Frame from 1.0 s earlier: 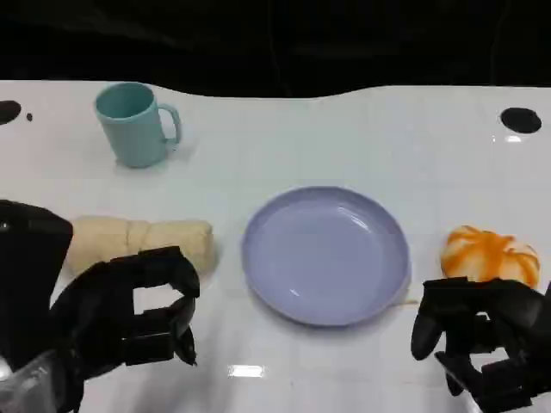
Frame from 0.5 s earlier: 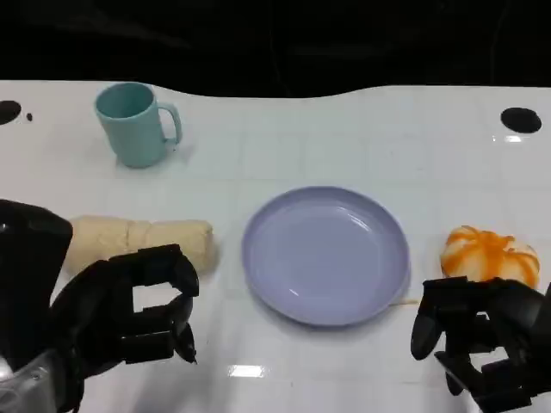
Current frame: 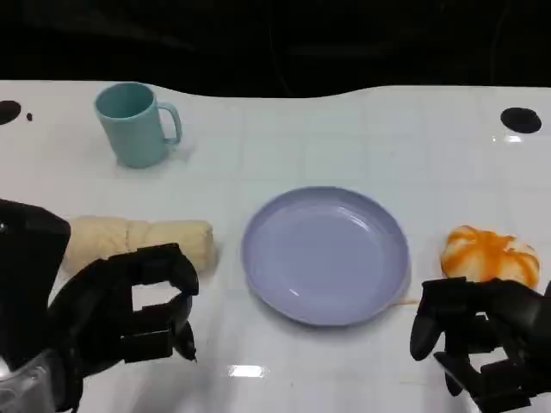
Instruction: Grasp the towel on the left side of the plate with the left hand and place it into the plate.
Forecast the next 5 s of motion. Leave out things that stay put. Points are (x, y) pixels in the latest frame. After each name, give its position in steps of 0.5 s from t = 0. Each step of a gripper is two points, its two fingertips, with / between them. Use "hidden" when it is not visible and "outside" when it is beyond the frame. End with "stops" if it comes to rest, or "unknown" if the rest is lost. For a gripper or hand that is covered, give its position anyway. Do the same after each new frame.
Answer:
rolled beige towel: (139, 247) (139, 247) (139, 247) (138, 246) (135, 247) (138, 244) (165, 229) (227, 232) (290, 234) (318, 237) (326, 238)
left black three-fingered gripper: (189, 295)/(195, 293) (180, 287)/(183, 262) (171, 280)/(170, 231) (161, 273)/(160, 211) (155, 271)/(164, 228) (158, 262)/(173, 220) (187, 252)/(205, 203) (245, 257)/(272, 205) (303, 262)/(339, 208) (311, 270)/(348, 188) (288, 279)/(318, 197)
right black three-fingered gripper: (434, 354)/(417, 359) (431, 355)/(413, 360) (428, 356)/(410, 362) (425, 358)/(407, 364) (424, 359)/(407, 365) (424, 361)/(406, 367) (424, 362)/(406, 368) (424, 363)/(406, 369) (424, 363)/(406, 369) (423, 360)/(406, 366) (423, 358)/(405, 363)

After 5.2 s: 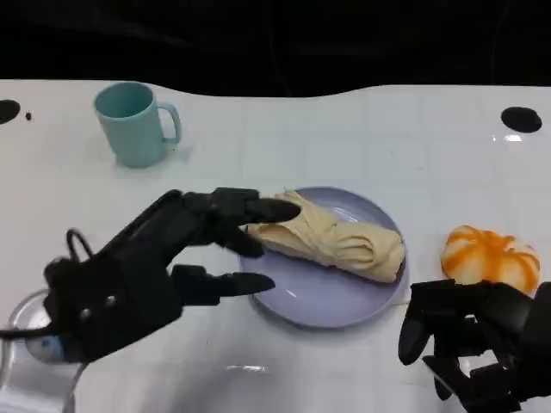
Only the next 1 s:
left black three-fingered gripper: (275, 284)/(300, 210) (219, 298)/(245, 288) (196, 303)/(211, 302)

